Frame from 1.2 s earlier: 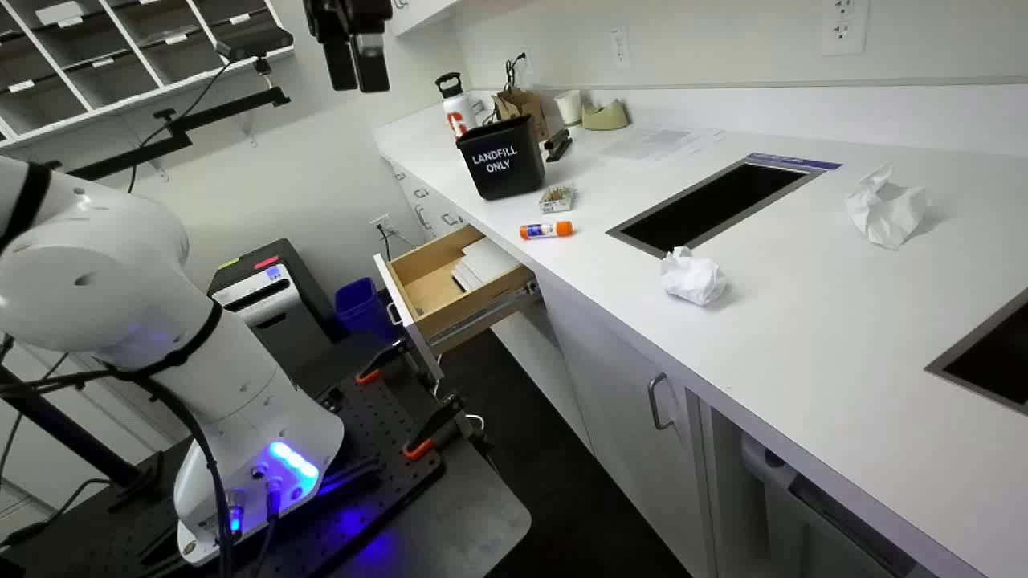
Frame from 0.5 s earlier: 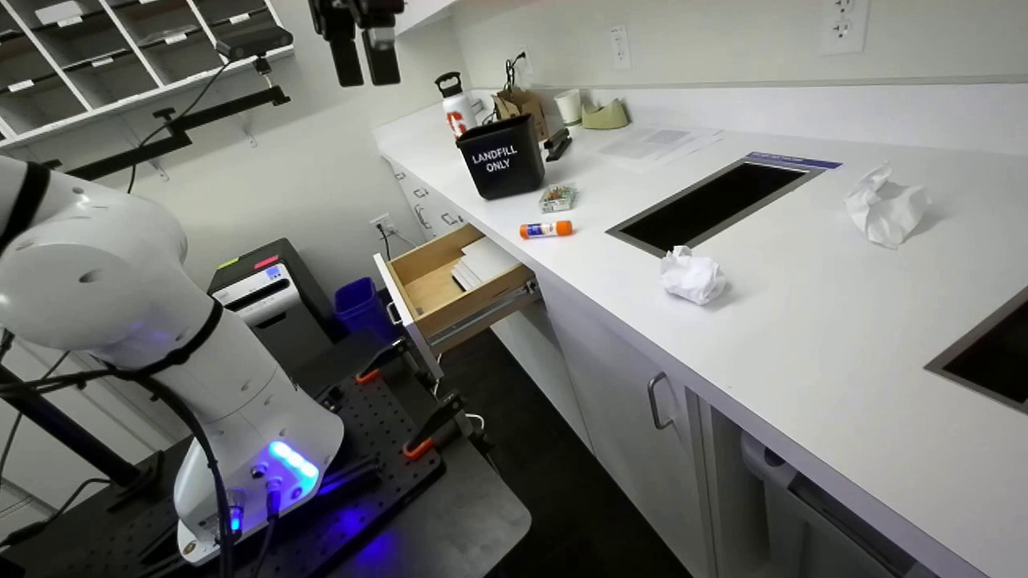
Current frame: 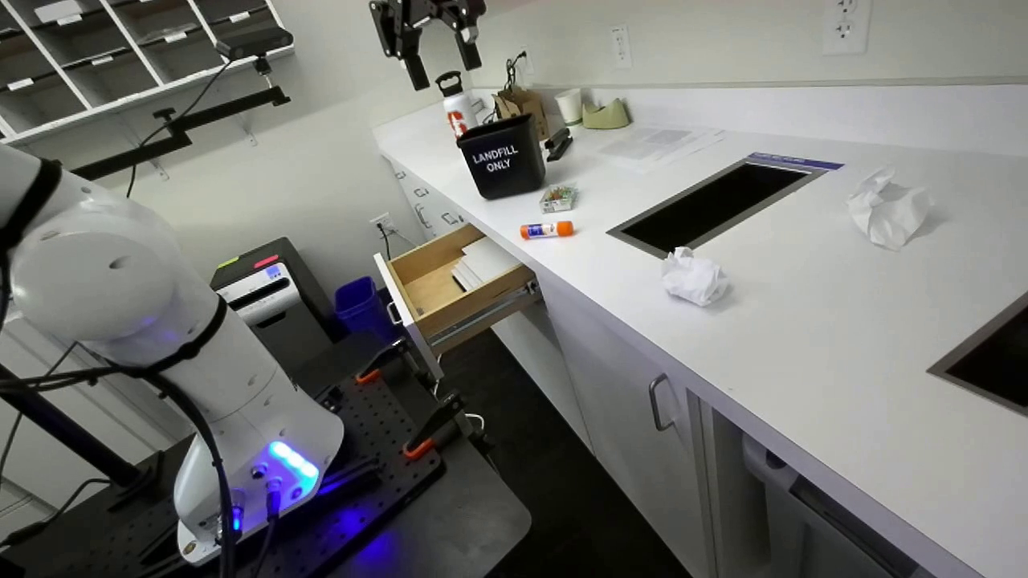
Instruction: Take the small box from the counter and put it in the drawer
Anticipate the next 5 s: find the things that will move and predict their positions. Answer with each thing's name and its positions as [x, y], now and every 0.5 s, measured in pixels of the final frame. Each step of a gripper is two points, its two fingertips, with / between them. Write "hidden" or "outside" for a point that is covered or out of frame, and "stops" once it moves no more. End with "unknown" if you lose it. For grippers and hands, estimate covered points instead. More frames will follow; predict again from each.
gripper: [475, 70]/[427, 89] [495, 89]/[451, 99] [508, 83]/[464, 95] [542, 118]/[501, 125] [547, 155]/[509, 159] [561, 171]/[523, 176] [565, 178]/[528, 184] [571, 184]/[535, 189] [576, 187]/[540, 192] [578, 190]/[542, 195] [573, 197]/[546, 201]

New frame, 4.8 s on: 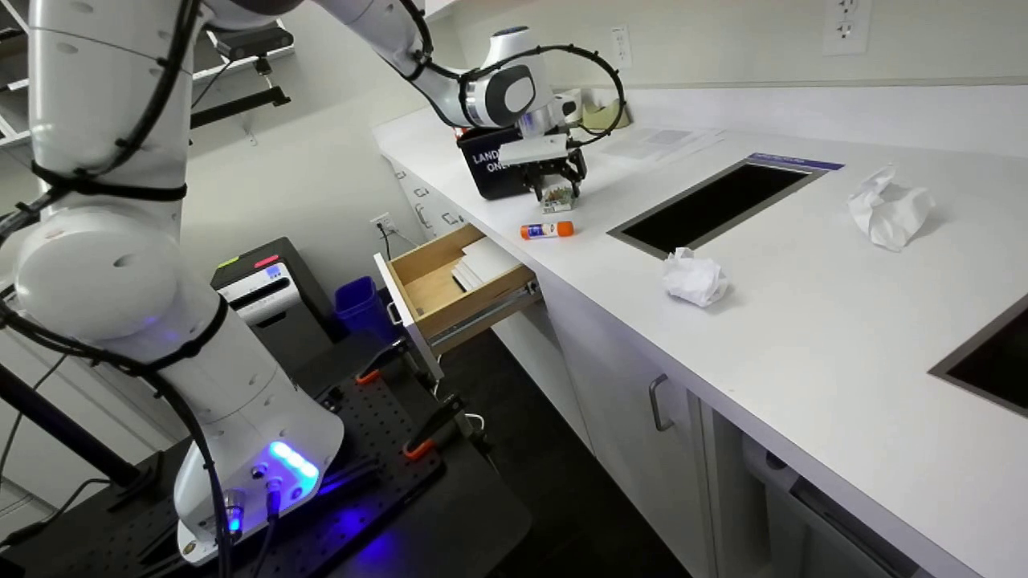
small clear plastic box: [557, 199] [553, 198] [530, 186] [507, 195] [483, 204] [462, 220] [442, 242] [439, 256] [449, 265] [458, 275] [461, 278]
gripper: [576, 195]/[542, 199] [573, 197]/[545, 201] [550, 183]/[521, 188] [510, 182]/[480, 186] [508, 193]/[478, 197] [464, 228]/[436, 236] [448, 238]/[424, 251] [448, 259]/[425, 272] [450, 262]/[427, 274] [459, 270]/[437, 284] [471, 270]/[451, 285]

